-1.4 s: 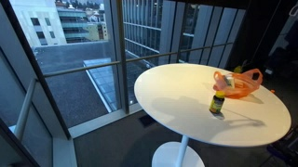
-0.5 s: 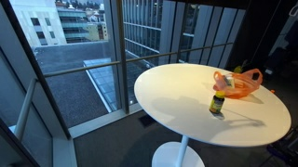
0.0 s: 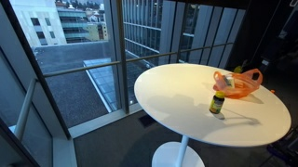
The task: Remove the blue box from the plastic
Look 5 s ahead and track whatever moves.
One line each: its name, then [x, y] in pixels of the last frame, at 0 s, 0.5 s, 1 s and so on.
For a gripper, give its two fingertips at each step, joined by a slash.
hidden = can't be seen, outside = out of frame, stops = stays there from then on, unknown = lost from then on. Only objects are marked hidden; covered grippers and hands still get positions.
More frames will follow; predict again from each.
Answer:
gripper: [280, 69]/[262, 72] [274, 60]/[255, 61] [264, 57]/[245, 56] [260, 57]/[241, 56] [257, 57]/[238, 56] [256, 57]/[237, 56] [252, 58]/[234, 55] [247, 65]/[230, 61] [241, 69]/[225, 67] [240, 71]/[224, 68] [239, 75]/[224, 73]

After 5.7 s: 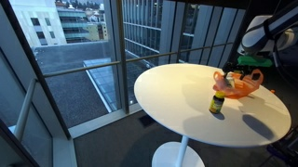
small blue box: [226, 83] [226, 83] [226, 83] [226, 83] [225, 82] [225, 77] [225, 74] [224, 73] [224, 80] [225, 88] [225, 92]
gripper: [240, 79]/[225, 77] [237, 81]/[222, 80] [236, 82]/[221, 81] [233, 84]/[222, 83] [229, 81]/[223, 80] [230, 75]/[223, 75] [233, 73]/[226, 73] [232, 72]/[225, 71] [231, 79]/[223, 79] [234, 88]/[226, 89] [234, 90]/[227, 91]

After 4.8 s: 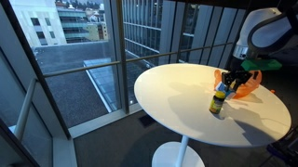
small blue box: [225, 91] [225, 93] [222, 93] [216, 93] [213, 95] stops
gripper: [234, 90]/[227, 90] [234, 91]/[226, 92] [231, 92]/[223, 93] [223, 92]/[216, 92] [220, 93]/[213, 93] [222, 93]/[212, 94] [226, 90]/[211, 90] [232, 85]/[216, 85] [244, 80]/[228, 81] [257, 73]/[241, 74] [273, 63]/[255, 63]

